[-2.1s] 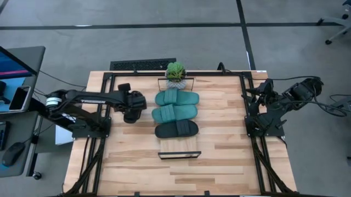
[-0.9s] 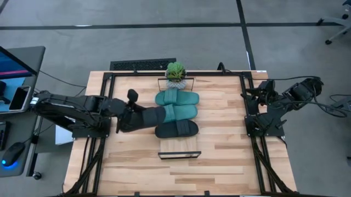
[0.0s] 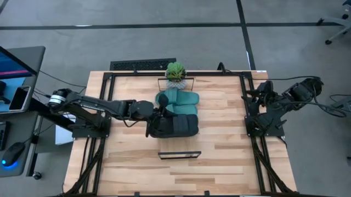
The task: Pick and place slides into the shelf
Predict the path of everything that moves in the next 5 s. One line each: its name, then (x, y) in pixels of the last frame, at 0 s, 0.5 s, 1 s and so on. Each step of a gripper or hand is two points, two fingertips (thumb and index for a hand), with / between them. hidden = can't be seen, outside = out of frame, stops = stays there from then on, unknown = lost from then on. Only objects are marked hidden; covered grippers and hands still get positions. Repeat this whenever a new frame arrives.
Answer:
black slide sandal: (174, 125) (177, 132) (178, 138) (178, 142) (177, 143) stops
robot's left gripper: (176, 115)/(176, 115) (179, 121)/(179, 121) (182, 129)/(182, 129) (181, 131)/(181, 131) (181, 134)/(181, 134) (182, 135)/(182, 135) (184, 137)/(184, 137) (182, 134)/(182, 134) (183, 136)/(183, 136) (183, 134)/(182, 135) (182, 132)/(181, 137)

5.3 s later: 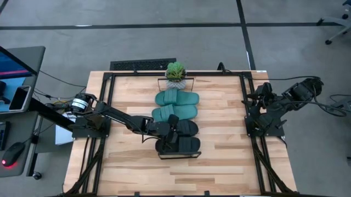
robot's left gripper: (182, 132)/(180, 137) (179, 131)/(177, 136) (170, 127)/(168, 132) (162, 131)/(161, 134) (161, 132)/(161, 132) (157, 139)/(157, 139) (156, 138)/(156, 138) (155, 140)/(155, 140) (157, 141)/(157, 141) (156, 139)/(156, 139) (153, 129)/(153, 129)

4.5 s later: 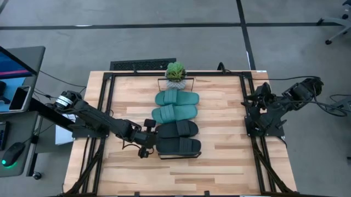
robot's left gripper: (156, 140)/(156, 140) (153, 130)/(153, 130) (153, 126)/(153, 126) (157, 131)/(157, 131) (158, 132)/(158, 132) (157, 125)/(157, 125) (138, 108)/(138, 108) (131, 121)/(131, 121) (129, 128)/(129, 128) (123, 128)/(123, 128) (124, 128)/(124, 128)
robot's right gripper: (241, 103)/(244, 98) (241, 102)/(244, 98) (241, 102)/(244, 98) (241, 103)/(244, 98) (241, 103)/(244, 98) (241, 103)/(243, 98) (240, 96)/(242, 90) (233, 109)/(234, 103) (228, 116)/(229, 110) (225, 116)/(227, 112) (225, 117)/(226, 112)

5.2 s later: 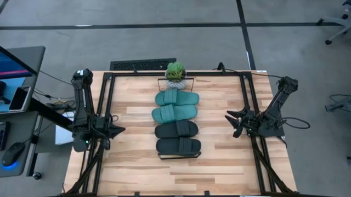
human hand: outside outside outside outside outside outside outside outside (1, 160)/(7, 153) (1, 155)/(9, 147) (3, 151)/(13, 145)
robot's left gripper: (125, 129)/(125, 129) (126, 137)/(126, 137) (124, 144)/(124, 144) (124, 136)/(124, 136) (124, 132)/(124, 132) (121, 150)/(121, 150) stops

